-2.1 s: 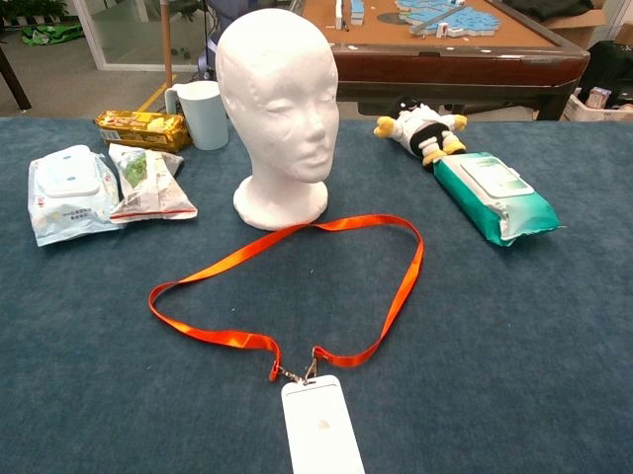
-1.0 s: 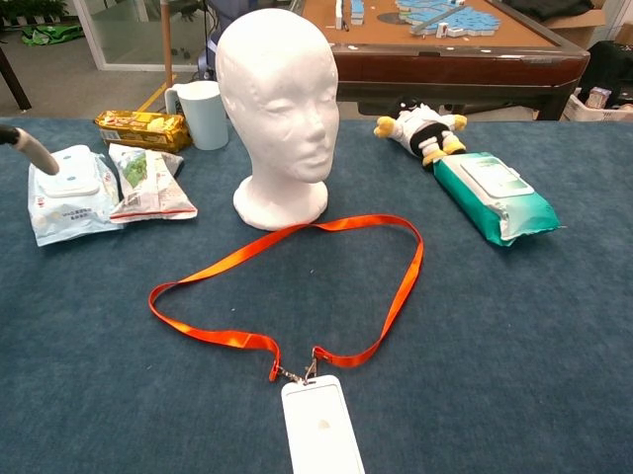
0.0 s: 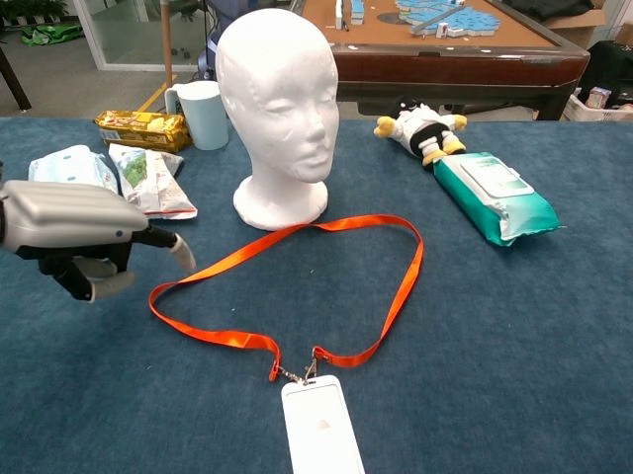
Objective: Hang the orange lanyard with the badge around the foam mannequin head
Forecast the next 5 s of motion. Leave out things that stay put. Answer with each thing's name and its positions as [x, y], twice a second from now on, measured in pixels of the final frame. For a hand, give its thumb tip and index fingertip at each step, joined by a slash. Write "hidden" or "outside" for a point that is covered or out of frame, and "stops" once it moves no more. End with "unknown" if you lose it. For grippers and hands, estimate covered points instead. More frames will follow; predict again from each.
orange lanyard with white badge: [299, 344] [296, 343] [285, 340] [257, 334] stops
left robot hand: [133, 277]/[191, 269] [118, 289]/[172, 281] [81, 288]/[134, 279] [41, 283]/[98, 264] [90, 272]/[138, 236] [116, 260]/[139, 238] [120, 268]/[141, 247] [121, 275]/[141, 250] [122, 270]/[138, 250] [124, 263]/[131, 247] [125, 262]/[125, 254]

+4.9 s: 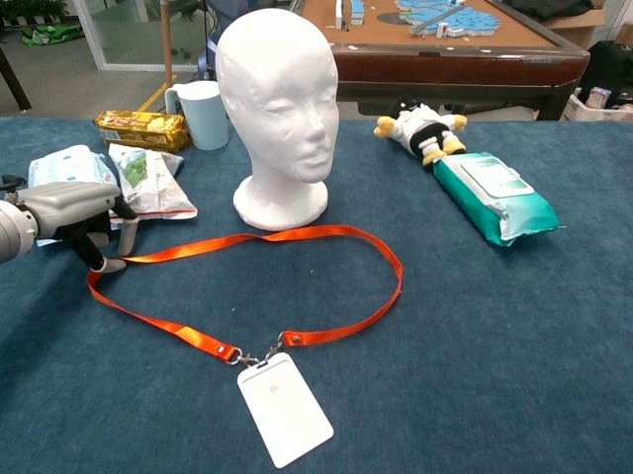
left robot hand: [125, 264]/[125, 254] [129, 258]/[126, 253] [134, 253]/[131, 248] [142, 249]/[139, 244] [142, 249]/[139, 244] [142, 253]/[139, 247] [147, 257]/[144, 251] [153, 264]/[151, 258] [162, 270]/[160, 264] stops
right robot hand: outside outside outside [626, 197]/[612, 144] [541, 208]/[537, 179] [470, 203]/[461, 227] [420, 228]/[412, 257] [422, 246]/[415, 273] [448, 252]/[435, 275] [404, 263]/[391, 275] [383, 257]/[368, 270]

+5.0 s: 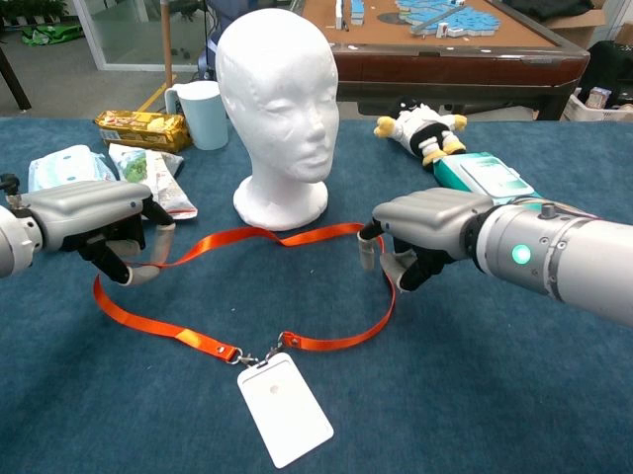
orange lanyard with white badge: [259, 335] [259, 336] [279, 343] [277, 341] [278, 340] [278, 340] [277, 341] [277, 344] [277, 344] [280, 338] [284, 286]
left robot hand: [159, 270]/[157, 264] [156, 271]/[153, 265] [161, 275]/[159, 269] [162, 270]/[160, 264] [166, 270]/[164, 263] [165, 269]/[163, 263] [161, 271]/[159, 265] [160, 272]/[158, 266] [160, 271]/[158, 265] [163, 246]/[161, 239] [168, 142]/[164, 134]
right robot hand: [383, 257]/[368, 270] [404, 280]/[390, 291] [466, 309]/[443, 315] [428, 285]/[410, 249] [395, 247]/[388, 218] [359, 252]/[356, 234] [345, 257]/[346, 244] [344, 260]/[350, 254] [343, 256]/[350, 250] [336, 238]/[346, 233] [370, 123]/[380, 115]

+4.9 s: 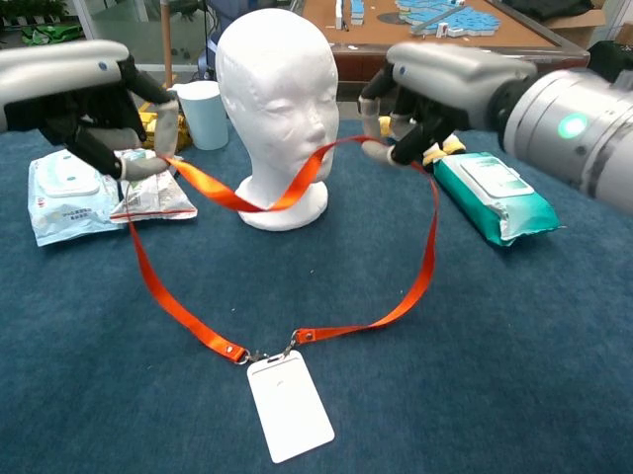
orange lanyard with white badge: [283, 299] [287, 235] [283, 168] [292, 138] [292, 130] [288, 132] [283, 142] [275, 170] [263, 198] [255, 214] [255, 214]
left robot hand: [167, 163]/[164, 155] [169, 59]/[164, 49] [188, 12]/[183, 1] outside outside outside [203, 7]/[204, 0] [200, 20]/[195, 0] outside outside [54, 42]/[79, 5]
right robot hand: [364, 146]/[373, 138] [395, 32]/[407, 24] [381, 0]/[391, 0] outside outside outside [378, 20]/[380, 4] [359, 51]/[353, 1] [350, 47]/[343, 0] [384, 27]/[383, 0] [487, 21]/[493, 0]

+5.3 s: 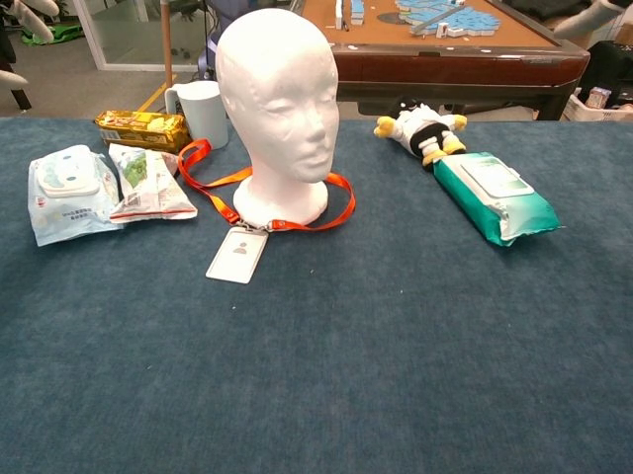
orange lanyard with white badge: [255, 214] [255, 214] [255, 214] [255, 214] [255, 214] [256, 219] [256, 231] [253, 240] [253, 240] [251, 252] [248, 261]
left robot hand: [26, 82]/[56, 13] [34, 133]/[71, 62] [84, 182]/[131, 143] [148, 210]/[191, 196] [185, 227]/[228, 208] [199, 250]/[240, 232] [199, 272]/[247, 253] [196, 273]/[248, 253] [210, 264]/[256, 244] [211, 282]/[257, 261] [195, 290]/[245, 265]

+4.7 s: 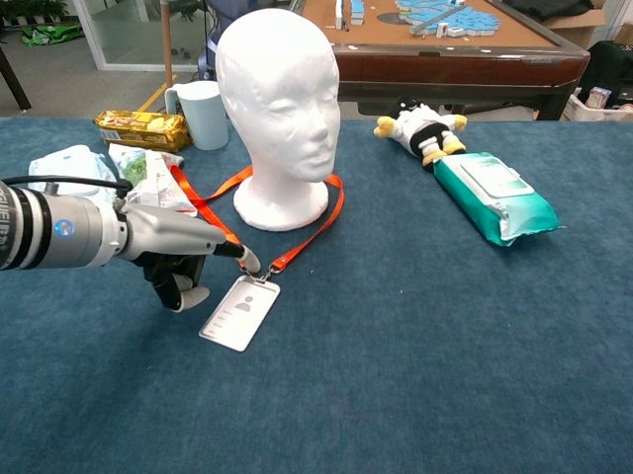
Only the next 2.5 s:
left robot hand: [208, 291]/[256, 271] [187, 289]/[238, 262] [142, 265]/[196, 223] [95, 232]/[149, 173] outside outside

